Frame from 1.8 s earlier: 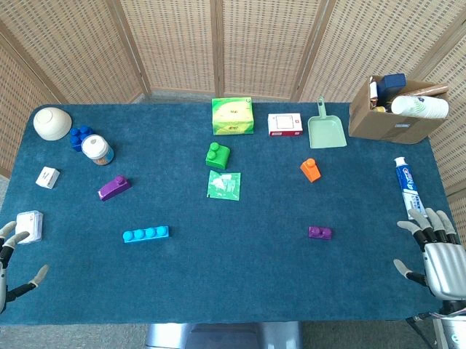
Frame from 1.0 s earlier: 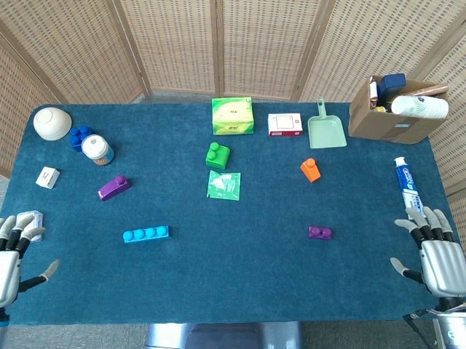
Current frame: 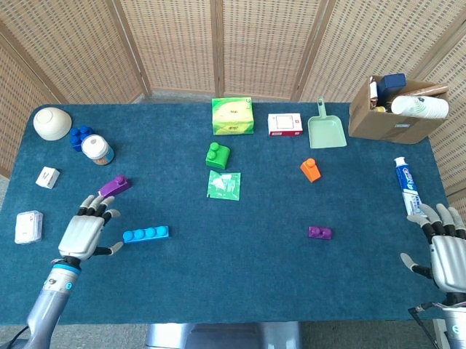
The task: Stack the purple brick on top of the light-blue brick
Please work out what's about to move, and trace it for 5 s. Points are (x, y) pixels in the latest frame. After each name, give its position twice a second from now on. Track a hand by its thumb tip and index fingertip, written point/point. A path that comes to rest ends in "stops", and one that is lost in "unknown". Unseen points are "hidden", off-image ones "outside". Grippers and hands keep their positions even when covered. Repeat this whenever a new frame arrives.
light-blue long brick: (146, 234) (146, 234) (146, 234) (147, 233) (155, 226) (170, 219) (192, 212) (211, 209) (224, 209) (231, 210) (231, 212)
left robot hand: (122, 244)/(119, 214) (143, 246)/(142, 219) (150, 243)/(148, 223) (156, 240)/(152, 224) (162, 233)/(161, 217) (176, 227)/(176, 210) (199, 220)/(198, 204) (218, 217)/(217, 201) (231, 217)/(230, 201) (237, 218)/(237, 203) (240, 219)/(238, 203)
right robot hand: (401, 254)/(407, 217) (408, 254)/(416, 216) (418, 258)/(427, 220) (424, 262)/(435, 224) (422, 262)/(433, 226) (421, 263)/(432, 226) (422, 263)/(432, 227) (423, 264)/(434, 227) (427, 266)/(440, 229) (431, 267)/(444, 230) (431, 267)/(444, 230)

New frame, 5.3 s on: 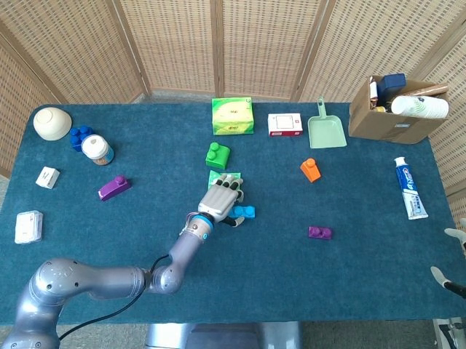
left robot hand: (243, 218)/(241, 201) (244, 214)/(242, 193) (237, 212)/(238, 186) (169, 211)/(170, 180) (72, 222)/(62, 192) (29, 234)/(15, 205) (32, 234)/(19, 205) (34, 233)/(22, 205) (34, 234)/(21, 206) (31, 235)/(19, 207) (28, 236)/(15, 208)
right robot hand: (432, 268)/(445, 230) (431, 266)/(445, 229) (430, 262)/(443, 225) (405, 247)/(408, 210) (363, 243)/(360, 212) (323, 245)/(318, 218) (315, 244)/(311, 218) (318, 243)/(316, 217) (319, 244)/(318, 220) (318, 243)/(317, 223) (315, 240)/(315, 225)

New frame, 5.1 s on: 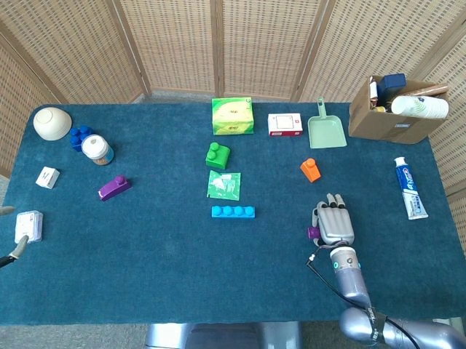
purple two-stud brick: (319, 233) (316, 232) (303, 222) (289, 217) (275, 214) (261, 211) (252, 211) (248, 210) stops
left robot hand: (27, 236)/(15, 209) (31, 235)/(17, 207) (33, 234)/(20, 206) (36, 233)/(24, 204) (37, 233)/(25, 204) (37, 233)/(25, 205) (40, 233)/(29, 204) stops
right robot hand: (315, 240)/(315, 225) (312, 239)/(312, 225) (300, 230)/(299, 215) (285, 225)/(285, 210) (271, 222)/(270, 206) (257, 219)/(255, 204) (248, 219)/(246, 203) (244, 218)/(242, 202) (240, 217)/(239, 201) stops

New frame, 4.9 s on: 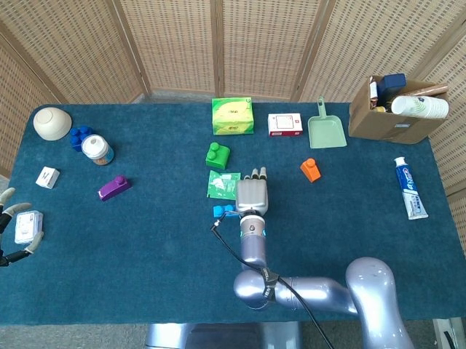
left robot hand: (42, 232)/(31, 205) (45, 232)/(33, 205) (50, 232)/(40, 204) (61, 235)/(53, 206) (84, 240)/(80, 209) (115, 239)/(116, 207) (166, 230)/(174, 198) (210, 229)/(223, 193) (238, 232)/(250, 196) (253, 234)/(264, 198) (257, 237)/(267, 201)
right robot hand: (242, 214)/(240, 199) (242, 214)/(241, 197) (241, 212)/(242, 189) (242, 206)/(245, 179) (272, 206)/(273, 179) (325, 210)/(326, 185) (365, 216)/(369, 192) (380, 223)/(386, 199) (390, 226)/(397, 202) (395, 230)/(404, 205) (397, 232)/(406, 208)

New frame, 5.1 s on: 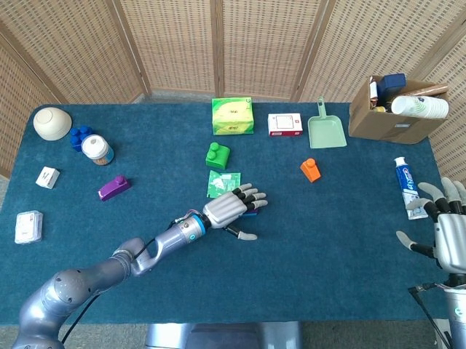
left robot hand: (257, 237)/(267, 202) (255, 241)/(267, 206) (261, 232)/(273, 195) (265, 233)/(275, 197) (263, 236)/(273, 201) (261, 238)/(271, 203) (260, 242)/(272, 205) (257, 242)/(269, 206) stops

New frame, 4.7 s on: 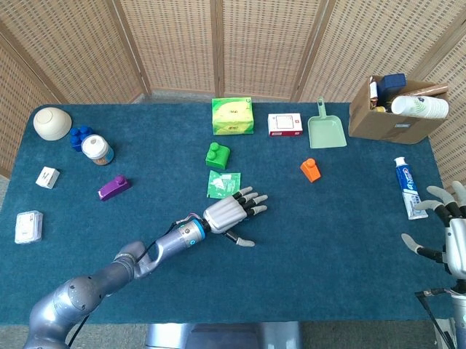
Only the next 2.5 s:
left robot hand: (254, 244)/(267, 208) (255, 241)/(267, 204) (257, 228)/(270, 187) (198, 214)/(209, 164) (62, 238)/(47, 188) (25, 269)/(4, 226)
right robot hand: (402, 234)/(414, 208) (403, 235)/(414, 208) (404, 233)/(418, 206) (399, 222)/(411, 190) (389, 221)/(400, 186) (383, 235)/(394, 200)

